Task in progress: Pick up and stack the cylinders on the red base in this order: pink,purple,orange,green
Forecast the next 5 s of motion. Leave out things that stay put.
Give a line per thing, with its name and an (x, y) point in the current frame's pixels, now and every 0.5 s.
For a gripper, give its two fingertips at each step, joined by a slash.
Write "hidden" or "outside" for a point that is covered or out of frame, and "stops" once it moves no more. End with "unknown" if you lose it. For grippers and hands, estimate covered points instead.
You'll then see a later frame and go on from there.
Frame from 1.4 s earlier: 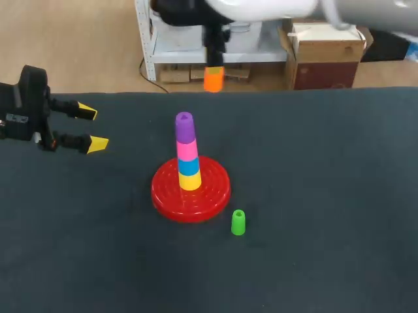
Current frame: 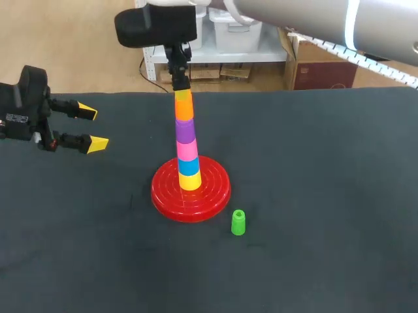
right gripper: (183, 100)/(182, 90) (183, 99)/(182, 89) (183, 97)/(182, 88) (185, 102)/(184, 92) (185, 105)/(184, 95) (180, 100)/(179, 78) (220, 144)/(213, 113) (237, 205)/(235, 175) (237, 223)/(236, 195) (237, 233)/(236, 206) (236, 230)/(236, 211)

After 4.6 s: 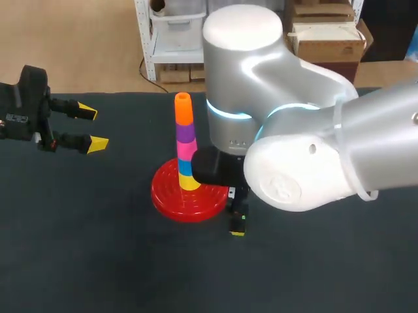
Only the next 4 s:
green cylinder: (238, 222) (238, 222) (239, 190) (226, 115) (207, 81) (191, 84) (181, 85) (178, 91) (178, 85)
right gripper: (237, 235)/(236, 207) (237, 227)/(236, 212) (239, 191)/(238, 182) (229, 113)/(226, 104) (211, 77)/(208, 68) (194, 80)/(191, 71) (184, 82)/(182, 72) (180, 87)/(178, 78) (178, 82)/(177, 72)

